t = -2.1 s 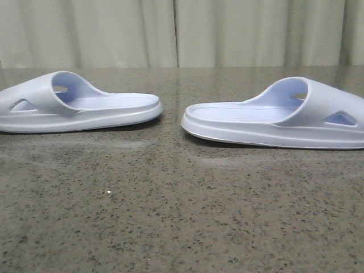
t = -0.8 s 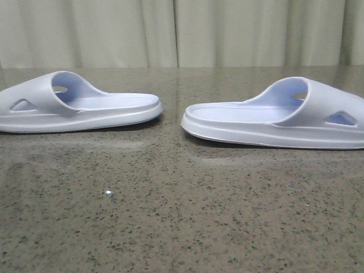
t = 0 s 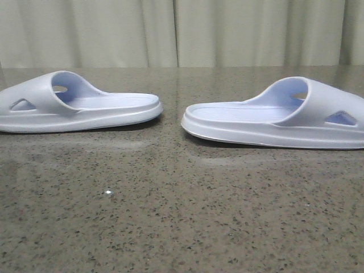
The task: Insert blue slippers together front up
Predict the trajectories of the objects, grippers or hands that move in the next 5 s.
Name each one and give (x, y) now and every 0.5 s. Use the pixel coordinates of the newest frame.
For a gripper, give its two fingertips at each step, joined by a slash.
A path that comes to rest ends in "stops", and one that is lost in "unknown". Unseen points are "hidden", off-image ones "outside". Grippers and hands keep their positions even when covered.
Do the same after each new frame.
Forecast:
pale blue slipper: (73, 107) (73, 107) (73, 107) (74, 105) (74, 91) (74, 49) (76, 29) (77, 20) stops

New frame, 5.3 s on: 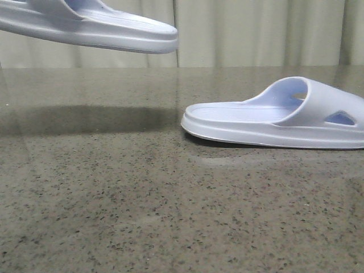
pale blue slipper: (77, 21) (77, 21) (77, 21) (77, 21) (77, 21) (77, 21) (78, 21) (81, 19) (92, 8) (100, 1) hidden
pale blue slipper: (283, 118) (283, 118) (283, 118) (283, 118) (281, 118) (279, 113) (278, 108) (277, 98) (279, 65) (266, 37) (247, 17)
right gripper: outside outside outside (357, 89)/(363, 134) (348, 88)/(363, 134) (351, 67)/(363, 129) (355, 45)/(363, 124) (358, 28)/(363, 121) outside outside outside

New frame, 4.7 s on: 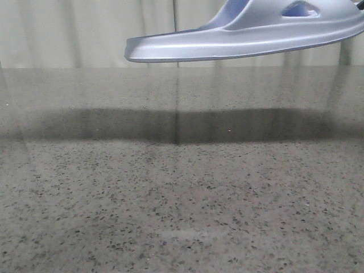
pale blue slipper: (250, 30) (244, 9) (216, 1) (175, 1) (146, 0) (159, 1) (197, 3) (198, 4) (199, 5) (198, 4) (193, 9)

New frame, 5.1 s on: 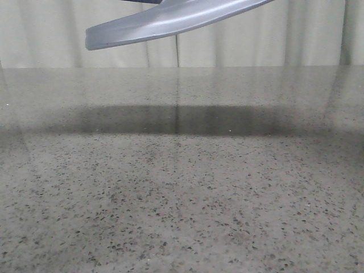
pale blue slipper: (139, 1) hidden (142, 1) (142, 1) (124, 1) (119, 1) (122, 1) hidden hidden (125, 2) (132, 38)
pale blue slipper: (192, 10) (188, 5) (194, 10) (194, 12) (190, 15) (187, 15) (184, 11) (187, 8) (203, 12) (205, 32) (213, 77)

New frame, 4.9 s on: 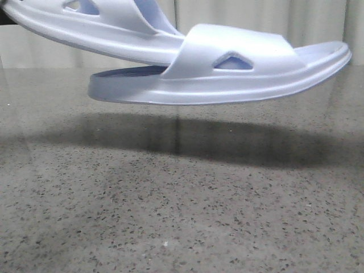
pale blue slipper: (134, 31) (129, 63) (132, 71) (133, 77) (129, 81) (129, 86) stops
pale blue slipper: (219, 71) (195, 102) (195, 112) (196, 119) (196, 117) (197, 122) stops
left gripper: (27, 0)/(20, 23) (35, 24)/(24, 44) (39, 32)/(27, 52) (41, 42)/(28, 61) (35, 55)/(24, 75) (41, 57)/(24, 80) outside outside outside outside outside

